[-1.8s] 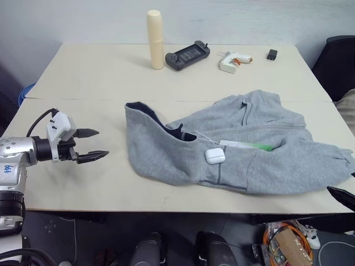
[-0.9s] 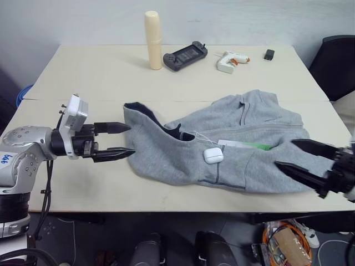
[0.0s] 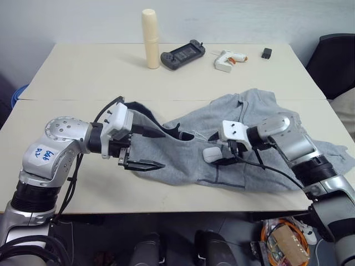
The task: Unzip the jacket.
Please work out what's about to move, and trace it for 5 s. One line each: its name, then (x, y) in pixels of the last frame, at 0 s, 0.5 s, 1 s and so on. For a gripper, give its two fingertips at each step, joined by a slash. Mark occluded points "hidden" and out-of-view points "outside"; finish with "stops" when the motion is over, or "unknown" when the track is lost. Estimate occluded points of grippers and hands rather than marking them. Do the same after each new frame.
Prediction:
white earbud case: (212, 155) (211, 149) (268, 117) hidden hidden (354, 182) hidden hidden hidden hidden (354, 182)
grey hooded jacket: (235, 145) (235, 145) (235, 145) (235, 145) (235, 145) (235, 145) (235, 145) (234, 145) (233, 145) (232, 145) (218, 155)
white and green paper tags: (245, 146) (245, 146) (245, 146) (245, 146) (245, 146) (245, 146) (245, 146) (244, 146) (242, 146) (241, 147) (218, 156)
left gripper: (166, 136)/(165, 166) (170, 132)/(168, 163) (183, 129)/(181, 161) (196, 127)/(194, 159) (197, 131)/(196, 163) (200, 131)/(199, 163) (180, 153)/(174, 183) (169, 162)/(163, 184) (163, 166)/(158, 179) (156, 170)/(154, 173) (123, 167)/(122, 171)
right gripper: (208, 140)/(211, 163) (207, 141)/(208, 158) (270, 111)/(254, 124) outside outside outside (308, 170)/(298, 198) (299, 173)/(292, 195) (288, 177)/(284, 191) (277, 181)/(277, 186) (246, 210)/(244, 216)

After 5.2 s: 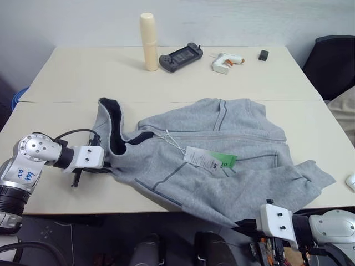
white and green paper tags: (210, 159) (209, 159) (215, 160) (212, 159) (212, 159) (214, 160) (237, 154) (291, 134) (344, 119) hidden hidden
left gripper: (113, 166)/(112, 171) (111, 163)/(109, 177) (128, 115)/(128, 146) (154, 121)/(152, 145) (167, 127)/(164, 149) (169, 137)/(169, 153) (168, 145)/(171, 150) (167, 146)/(170, 151) (165, 146)/(169, 151) (166, 147)/(170, 152) (157, 144)/(161, 151)
right gripper: (234, 223)/(231, 228) (233, 225)/(234, 247) (239, 135)/(231, 168) (208, 139)/(202, 157) (200, 148)/(194, 159) (200, 153)/(195, 158) (225, 149)/(221, 154) (282, 134)/(279, 139) (339, 122)/(337, 126) outside outside

